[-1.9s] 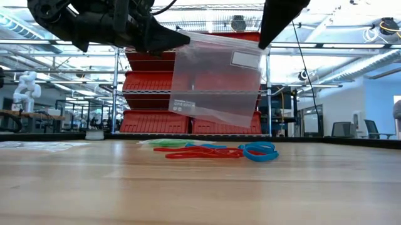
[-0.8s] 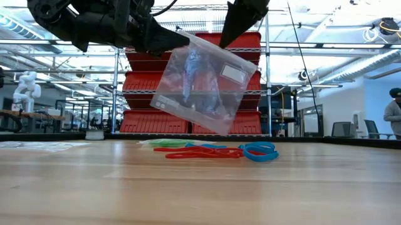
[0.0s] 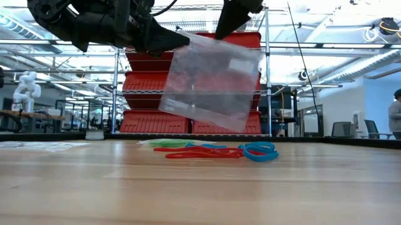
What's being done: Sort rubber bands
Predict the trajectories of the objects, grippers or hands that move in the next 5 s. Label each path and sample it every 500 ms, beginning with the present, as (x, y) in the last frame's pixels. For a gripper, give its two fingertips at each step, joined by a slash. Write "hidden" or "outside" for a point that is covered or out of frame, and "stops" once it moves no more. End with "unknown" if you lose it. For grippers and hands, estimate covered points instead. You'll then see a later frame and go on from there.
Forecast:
clear zip bag: (212, 81) (210, 83) (212, 82) (212, 81) (212, 81) (206, 84) (204, 85) (207, 85) (208, 85) (208, 85) (201, 88)
robot's right gripper: (216, 40)/(216, 40) (216, 41)/(216, 41) (217, 40)/(217, 40) (217, 38)/(217, 38) (216, 39)/(216, 39) (215, 45)/(215, 45) (217, 49)/(217, 49) (213, 58)/(213, 58) (218, 35)/(218, 35) (215, 50)/(215, 50) (218, 60)/(218, 60)

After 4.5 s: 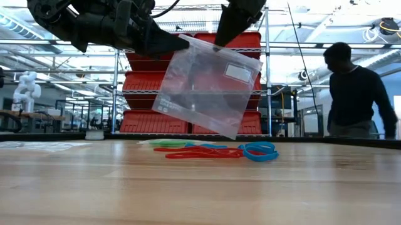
clear zip bag: (208, 85) (201, 88) (194, 90) (187, 93) (191, 95) (194, 95) (195, 94) (196, 93) (195, 93) (195, 92) (195, 89)
robot's left gripper: (188, 45)/(188, 45) (188, 46)/(188, 45) (187, 50)/(187, 50) (187, 53)/(187, 53) (186, 56)/(186, 56) (186, 56)/(186, 56) (186, 55)/(186, 55) (186, 57)/(186, 57) (182, 54)/(182, 54) (181, 48)/(181, 48) (179, 51)/(179, 51)
robot's right gripper: (215, 50)/(215, 50) (218, 60)/(218, 60) (205, 63)/(205, 63) (208, 86)/(210, 86) (201, 78)/(203, 78) (187, 68)/(187, 68) (181, 81)/(183, 81) (181, 79)/(186, 81) (211, 42)/(212, 47) (231, 89)/(227, 90) (229, 146)/(227, 144)

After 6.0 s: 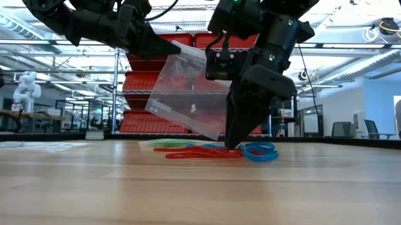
red rubber band: (228, 151) (229, 147) (227, 125) (227, 95) (214, 53) (206, 28) (206, 24) (210, 25) (215, 33) (218, 46) (210, 60)
robot's right gripper: (228, 147)/(227, 146) (229, 147)/(229, 146) (227, 100)/(227, 100) (218, 52)/(218, 52) (203, 16)/(203, 16) outside outside outside outside (216, 6)/(216, 6) (198, 23)/(198, 23)

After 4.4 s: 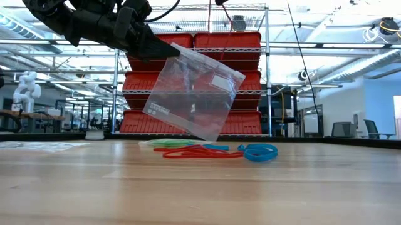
clear zip bag: (194, 91) (194, 91) (194, 91) (194, 91) (194, 91) (195, 91) (196, 91) (195, 91) (194, 91) (187, 88) (184, 87)
red rubber band: (220, 42) (212, 64) (207, 56) (210, 67) (212, 80) (209, 90) (203, 99) (199, 106) (198, 109) (193, 107) (190, 106)
robot's left gripper: (178, 54)/(178, 54) (178, 54)/(178, 54) (178, 54)/(178, 54) (179, 54)/(178, 54) (179, 54)/(179, 54) (179, 54)/(179, 54) (179, 54)/(179, 54) (179, 54)/(179, 54) (180, 54)/(180, 54) (172, 50)/(172, 50) (171, 51)/(171, 51)
robot's right gripper: (217, 3)/(217, 3) (201, 25)/(201, 25) (200, 16)/(200, 16) (209, 27)/(209, 27) (211, 47)/(211, 47) (204, 56)/(204, 56) (199, 59)/(201, 59) (206, 33)/(210, 36) (207, 79)/(207, 82) (174, 132)/(177, 129) (179, 151)/(181, 148)

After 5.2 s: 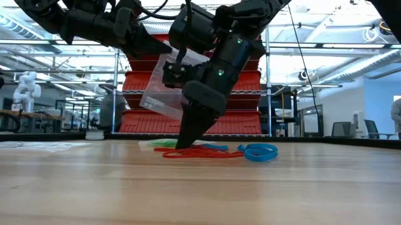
red rubber band: (183, 149) (183, 149) (177, 117) (196, 60) (193, 22) (189, 23) (189, 26) (190, 30) (191, 45) (191, 71) (194, 93)
robot's right gripper: (179, 155)/(181, 153) (177, 146)/(177, 146) (164, 94)/(164, 94) (195, 44)/(195, 44) outside (190, 4)/(190, 4) (192, 7)/(192, 7) (193, 10)/(193, 10) (193, 21)/(193, 21) (196, 56)/(196, 56) (196, 57)/(195, 56)

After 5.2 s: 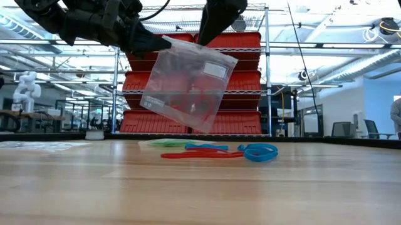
red rubber band: (195, 102) (195, 103) (195, 104) (194, 106) (194, 108) stops
red rubber band: (206, 151) (206, 151) (206, 151) (206, 151) (206, 151) (206, 151) (202, 134) (193, 92) (184, 50) (199, 24) (199, 46)
robot's right gripper: (200, 46)/(199, 46) (234, 55)/(234, 55) (232, 92)/(232, 93) (212, 135)/(214, 135) (211, 147)/(213, 146) (207, 158)/(210, 156) (205, 146)/(205, 145) (184, 77)/(184, 77) (192, 39)/(192, 39) (204, 15)/(204, 15) (204, 42)/(204, 42)

